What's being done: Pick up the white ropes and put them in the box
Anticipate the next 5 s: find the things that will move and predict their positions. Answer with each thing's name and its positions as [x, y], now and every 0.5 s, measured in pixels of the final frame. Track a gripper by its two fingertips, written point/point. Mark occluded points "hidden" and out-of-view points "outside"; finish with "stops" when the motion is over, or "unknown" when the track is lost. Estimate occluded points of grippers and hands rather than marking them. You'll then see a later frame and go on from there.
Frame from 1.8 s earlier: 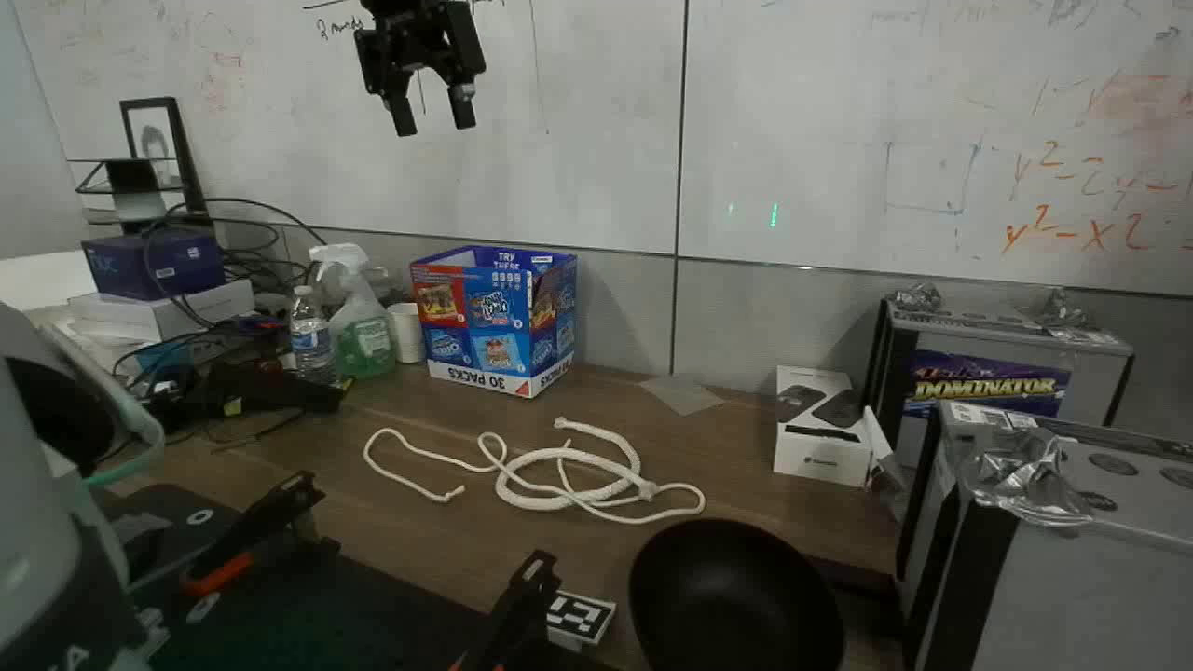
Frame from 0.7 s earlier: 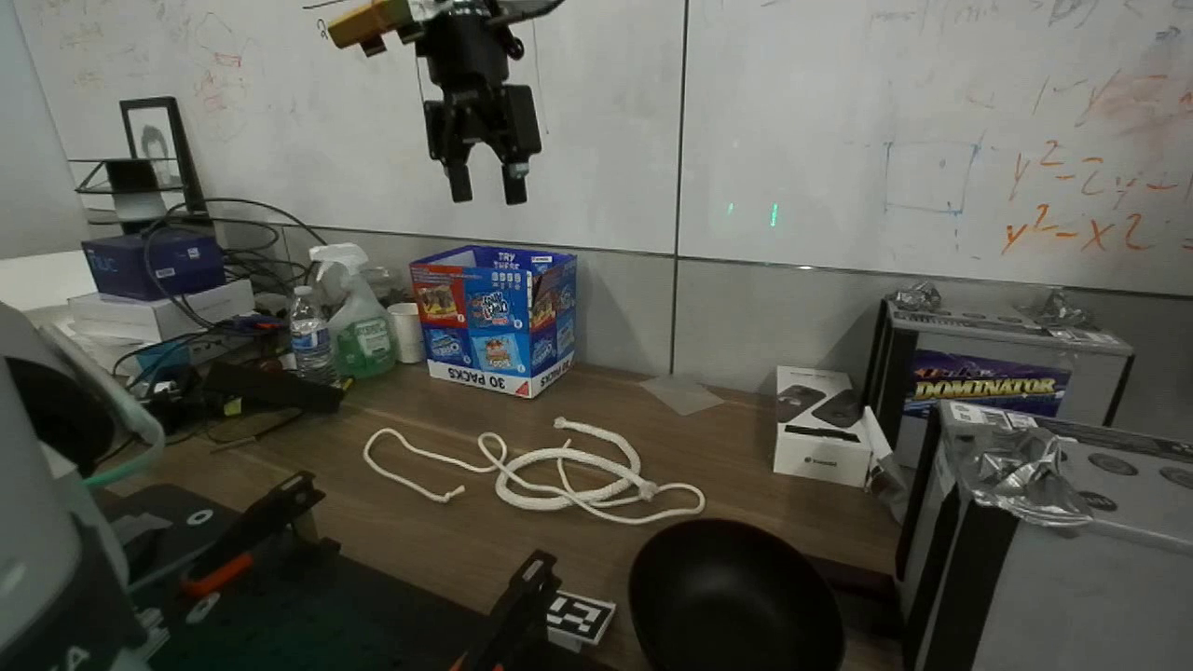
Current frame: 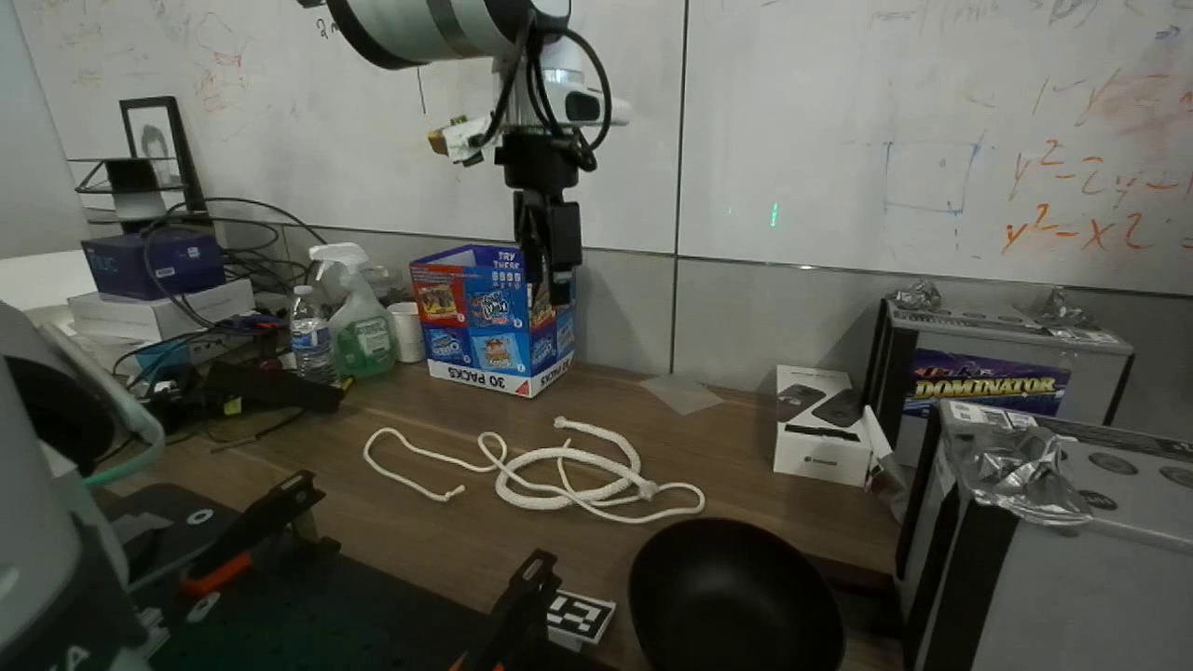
thick white rope: [570, 468] [570, 468] [570, 468] [570, 468] [570, 468] [570, 468] [570, 468] [570, 468] [575, 465] [582, 460] [578, 428]
gripper: [560, 301]/[535, 283] [566, 399]/[567, 365] [555, 468]/[579, 430] [553, 486]/[582, 449] [562, 504]/[590, 466] [561, 519]/[591, 481] [562, 523]/[592, 484] [561, 528]/[589, 489] [568, 520]/[590, 490] [578, 508]/[584, 499] [592, 455]/[594, 449]

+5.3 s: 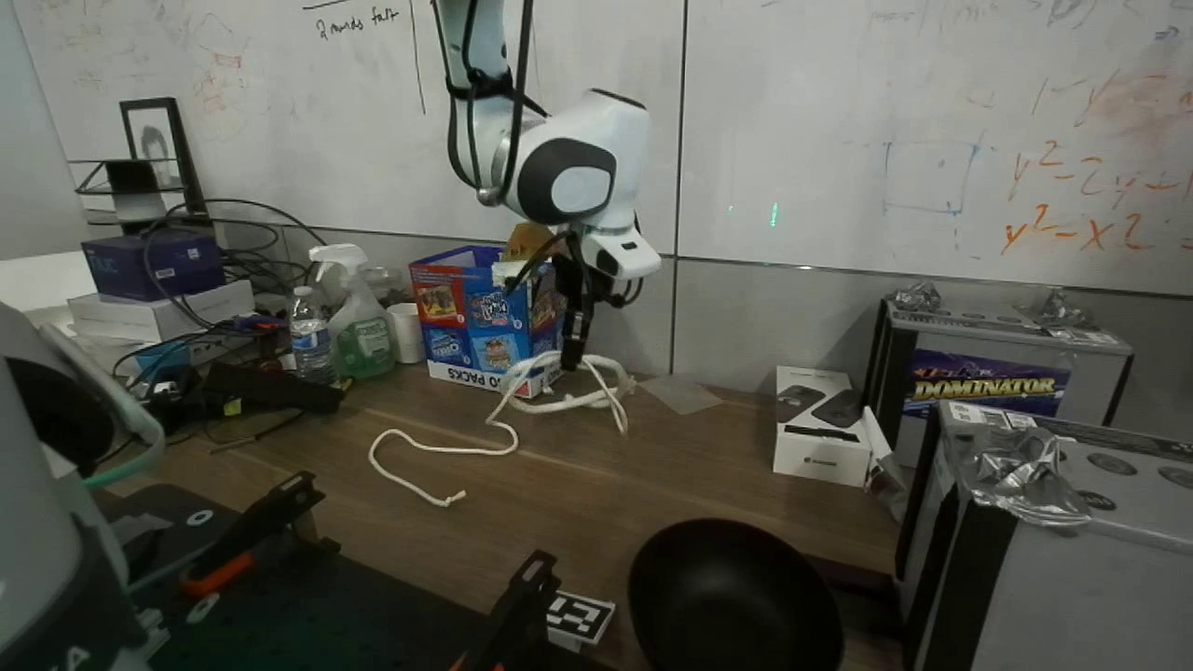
thick white rope: [563, 380] [504, 303] [487, 280] [473, 261] [461, 247] [465, 269] [470, 292] [475, 310] [483, 313] stops
thin white rope: [500, 427] [475, 368] [472, 349] [471, 334] [469, 323] [467, 342] [464, 361] [462, 377] stops
gripper: [569, 372]/[569, 367] [513, 247]/[512, 243] [475, 164]/[473, 160] [460, 158]/[458, 154] [480, 181]/[478, 178] [502, 227]/[501, 224] [515, 275]/[514, 273] [516, 282]/[515, 279] [518, 258]/[513, 249] [513, 230]/[500, 227] [505, 221]/[479, 220]

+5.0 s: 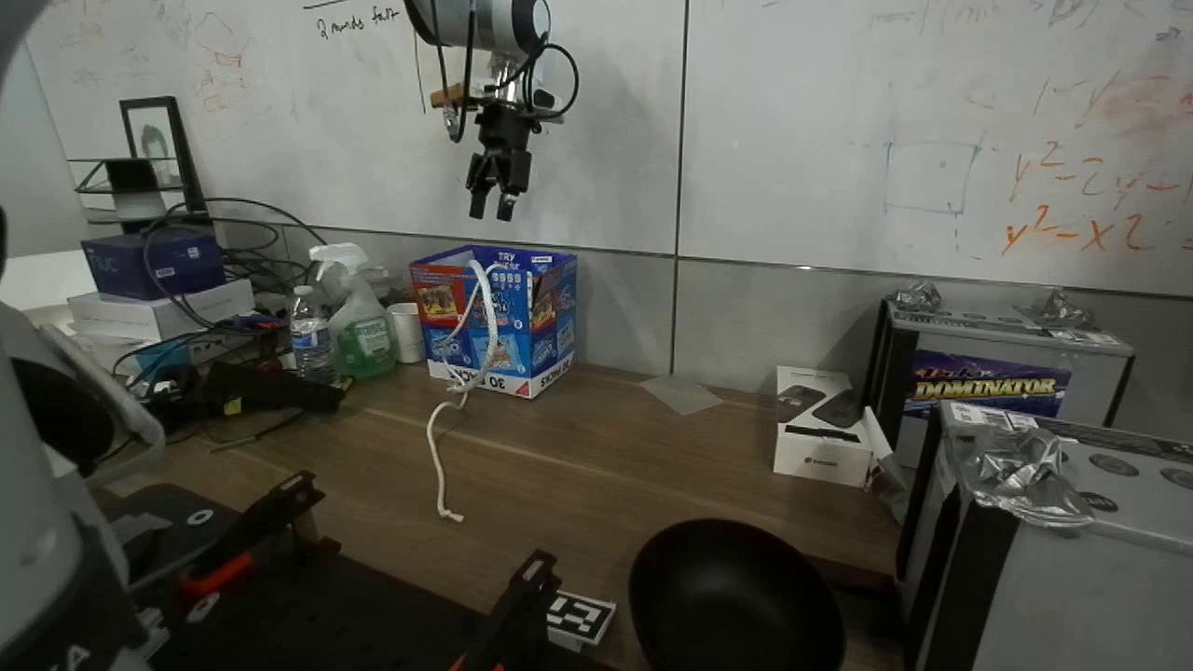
gripper: [505, 221]/[479, 220] [498, 254]/[458, 249] [491, 349]/[437, 337] [461, 411]/[397, 399] [424, 420]/[355, 412] [440, 414]/[374, 409] [465, 433]/[403, 428] [468, 453]/[407, 449] [460, 448]/[400, 445] stops

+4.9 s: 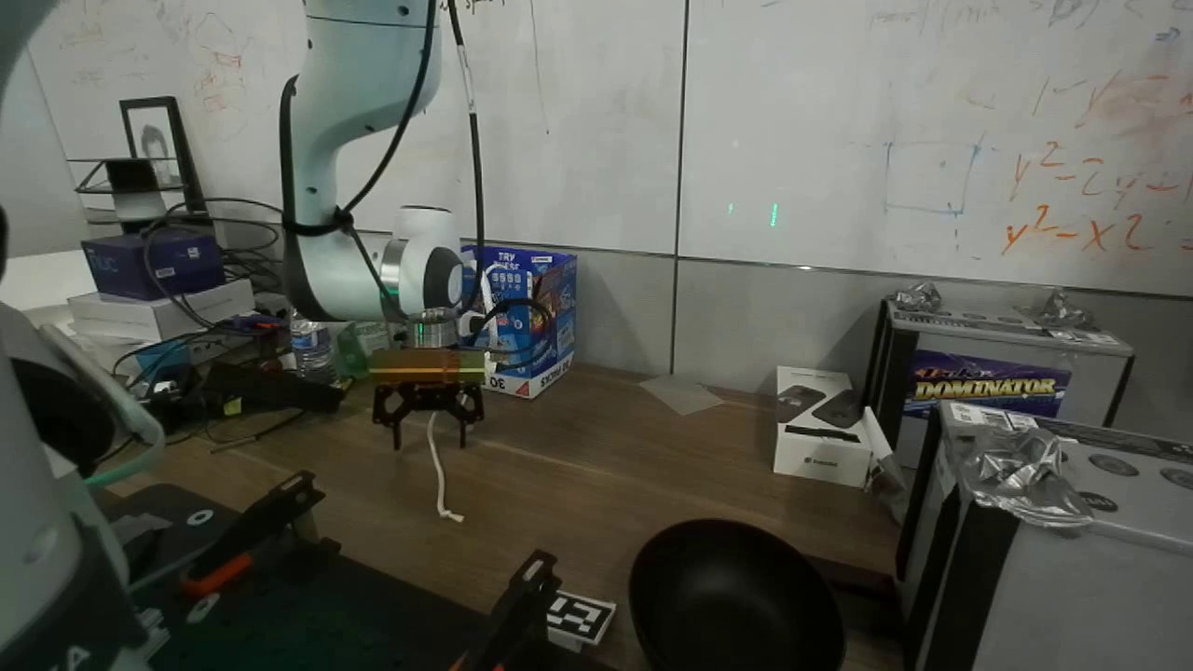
thin white rope: [459, 380] [459, 380] [459, 380] [461, 380] [472, 373] [484, 336] [486, 309] [485, 290] stops
gripper: [461, 442]/[402, 445] [462, 443]/[409, 446] [447, 445]/[427, 447] [444, 443]/[438, 444] [480, 382]/[474, 383] [491, 299]/[486, 300] [491, 253]/[486, 254] [501, 222]/[496, 224] [507, 210]/[501, 211] [507, 205]/[502, 206] [509, 214]/[505, 215]

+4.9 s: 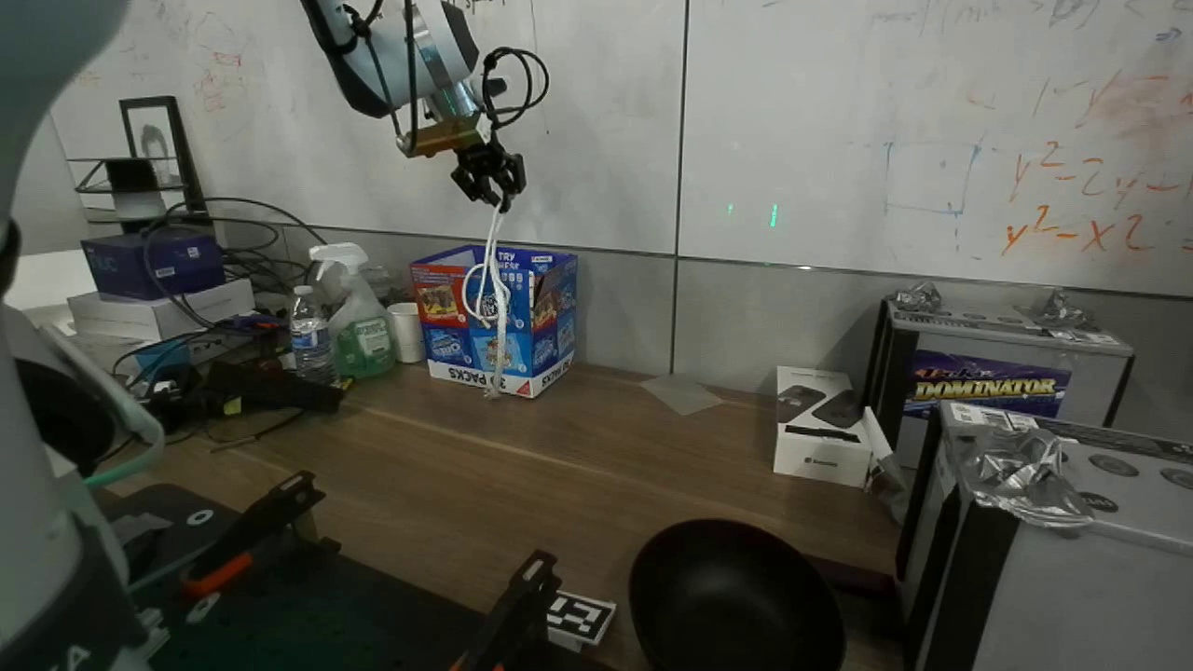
gripper: [510, 212]/[505, 213] [499, 230]/[494, 231] [530, 261]/[525, 262] [528, 259]/[517, 260] [529, 241]/[495, 246] [522, 203]/[478, 210] [511, 206]/[462, 210] [534, 213]/[485, 216] [531, 235]/[479, 235] [504, 281]/[447, 275] [490, 318]/[435, 312]

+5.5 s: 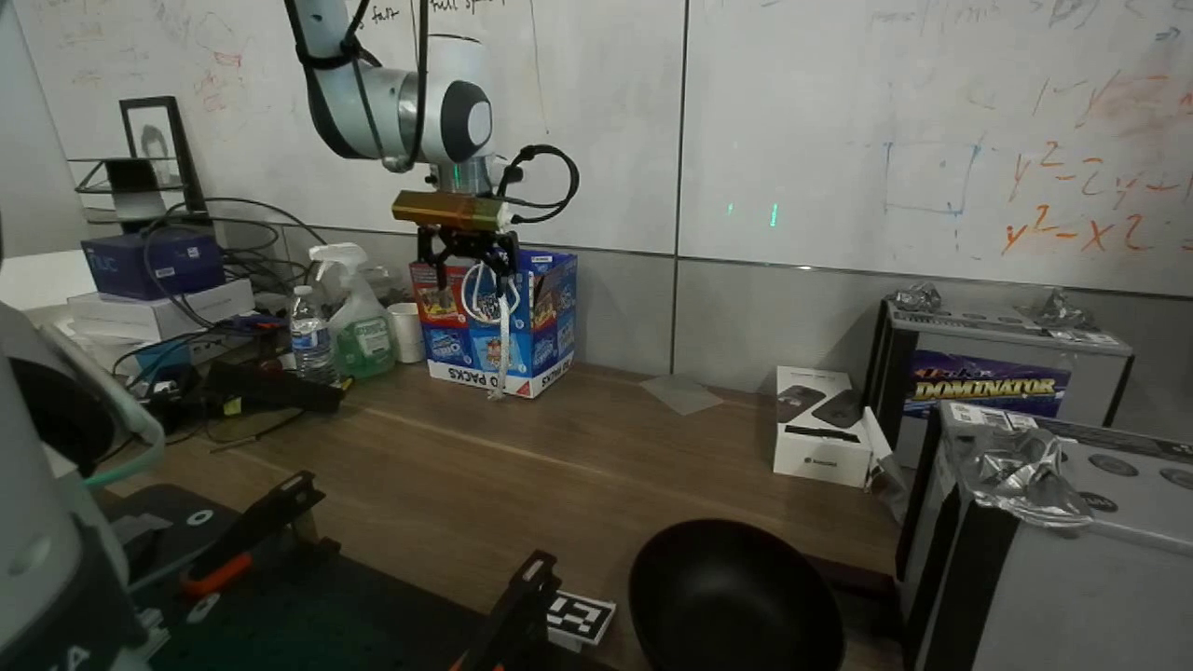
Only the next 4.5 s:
thick white rope: [501, 324] [501, 324] [501, 324] [502, 324] [503, 324] [503, 324] [494, 319] [487, 298] [485, 272] [483, 246]
thin white rope: [490, 298] [491, 298] [492, 298] [492, 298] [497, 298] [499, 298] [496, 295] [499, 284] [496, 274] [489, 260]
gripper: [498, 294]/[446, 289] [511, 293]/[460, 290] [517, 295]/[465, 297] [518, 296]/[466, 297] [525, 295]/[473, 298] [515, 306]/[488, 307] [500, 300]/[495, 301] [493, 266]/[488, 266] [495, 223]/[490, 223] [495, 180]/[491, 181]

